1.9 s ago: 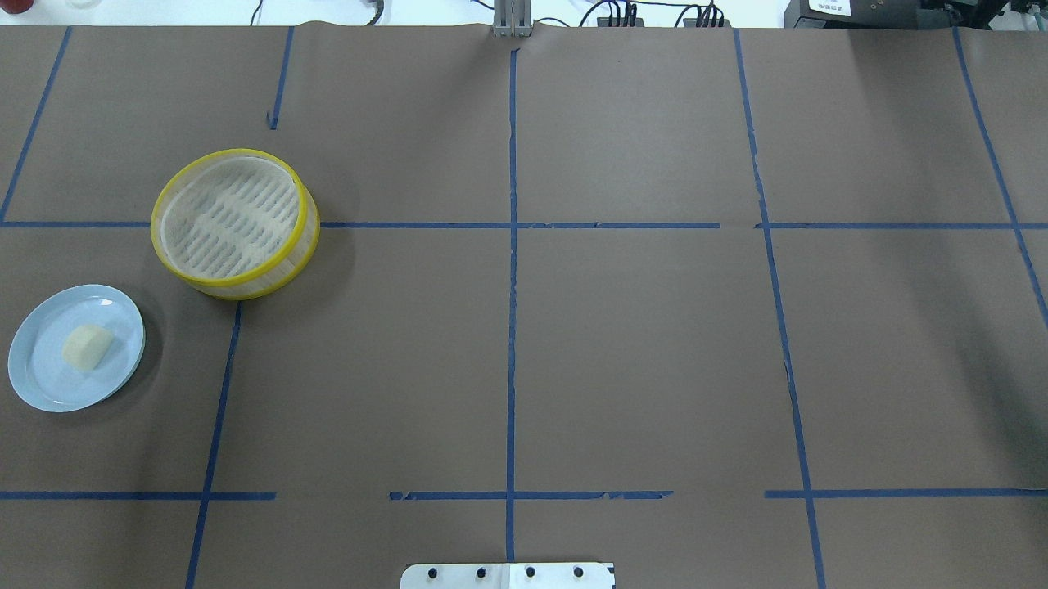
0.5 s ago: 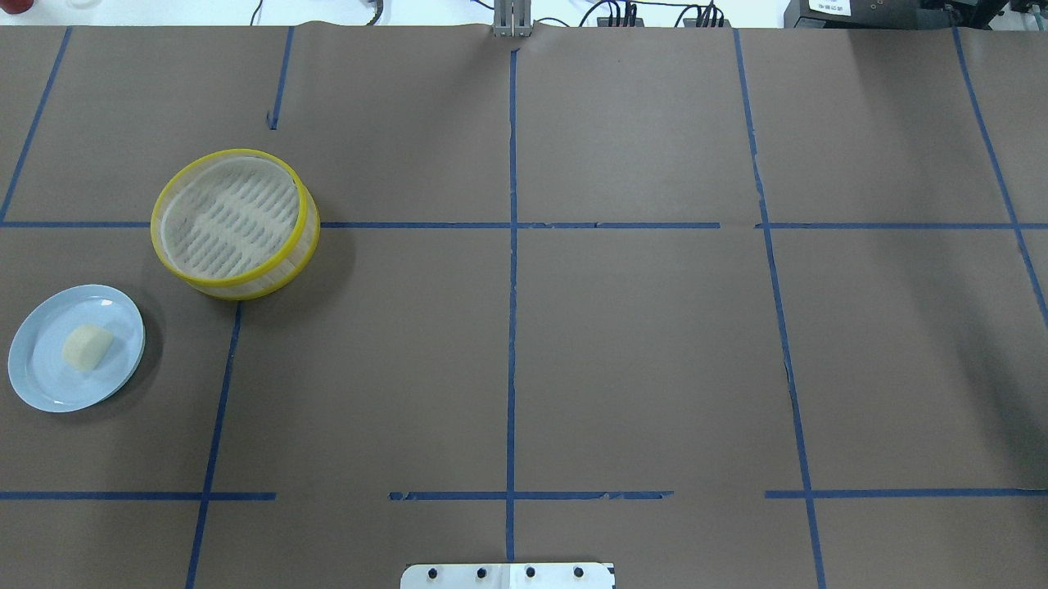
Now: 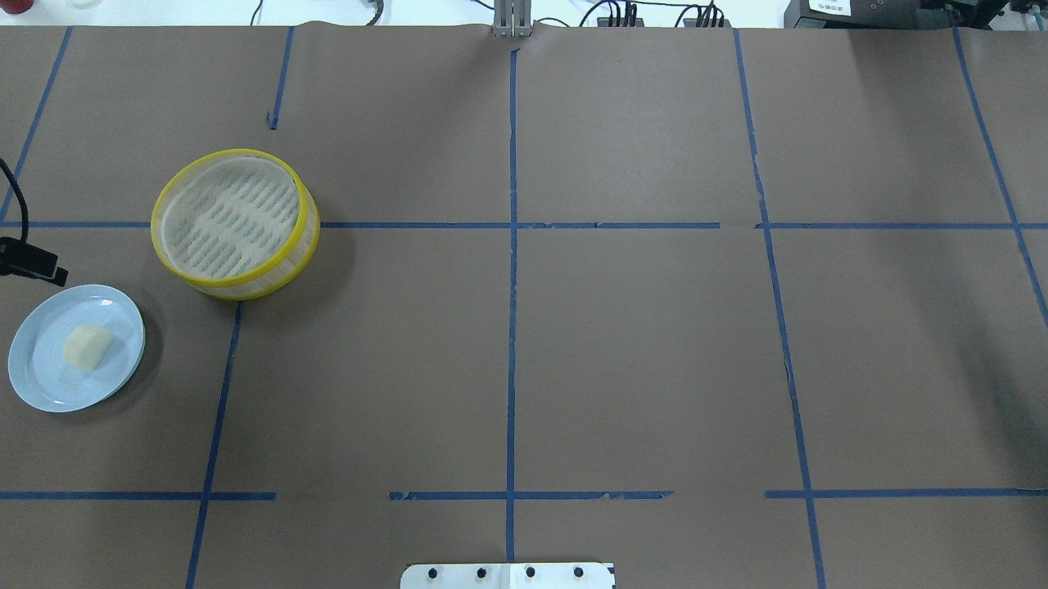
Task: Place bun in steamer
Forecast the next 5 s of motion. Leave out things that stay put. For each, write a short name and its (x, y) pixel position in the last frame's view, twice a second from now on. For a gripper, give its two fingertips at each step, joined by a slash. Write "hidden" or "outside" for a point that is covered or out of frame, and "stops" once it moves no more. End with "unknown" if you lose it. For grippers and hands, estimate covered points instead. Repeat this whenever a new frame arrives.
white bun: (87, 347) (87, 347) (87, 347) (87, 347) (87, 347) (87, 347) (87, 347) (87, 347) (87, 347) (79, 349) (62, 345)
robot's left gripper: outside/(58, 277) (23, 301)/(87, 306) (17, 327)/(79, 332) (36, 341)/(97, 346) (52, 335)/(110, 341) (58, 337)/(113, 343) (63, 343)/(111, 348) (79, 346)/(104, 349) (86, 346)/(99, 348) (75, 347)/(89, 349) (62, 347)/(75, 348)

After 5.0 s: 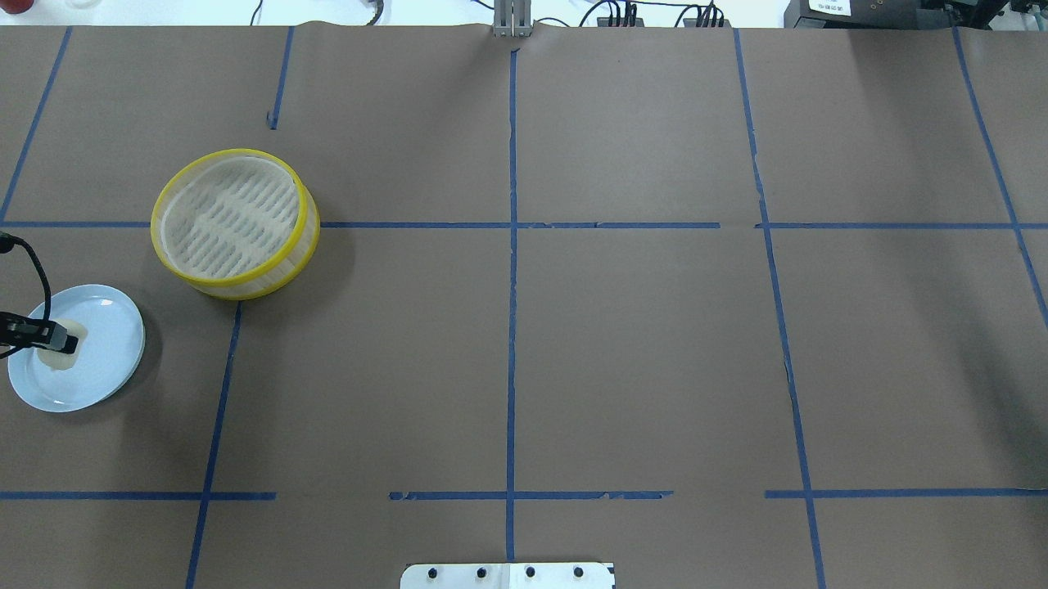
white bun: (61, 345) (57, 336) (78, 298) (104, 228) (138, 183) (175, 192) (212, 200) (232, 209) (235, 217) stops
robot's left gripper: (61, 345)/(74, 346) (55, 332)/(69, 333) (75, 301)/(88, 301) (100, 221)/(116, 222) (150, 160)/(166, 161) (200, 176)/(215, 177) (227, 203)/(241, 205) (227, 213)/(241, 214) (224, 214)/(245, 217) (205, 212)/(262, 220) (206, 195)/(266, 204)

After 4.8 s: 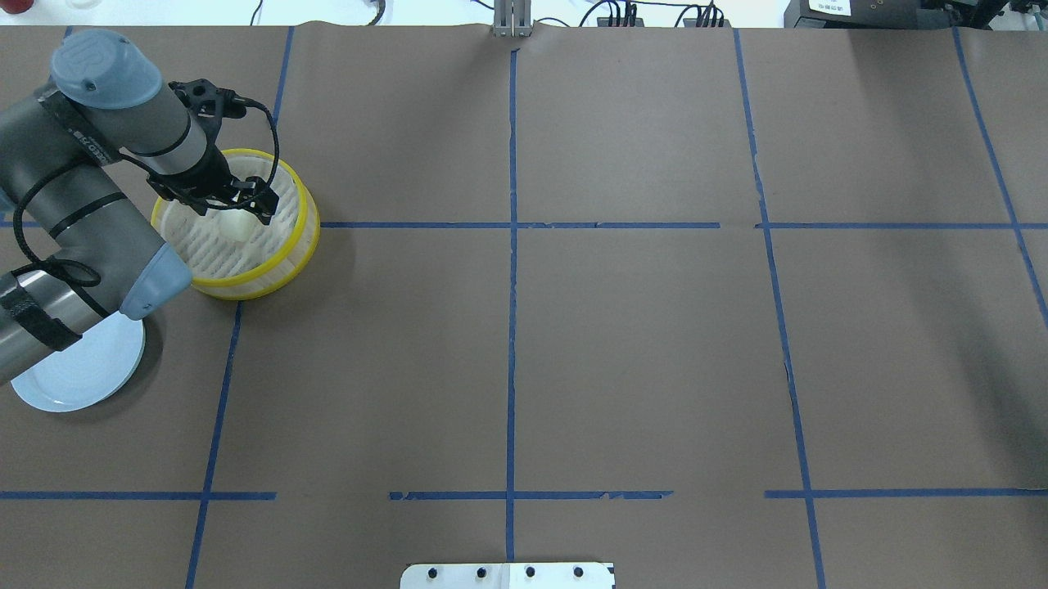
robot's left gripper: (207, 208)/(265, 216) (190, 182)/(251, 191) (66, 109)/(140, 118) outside outside outside outside stops

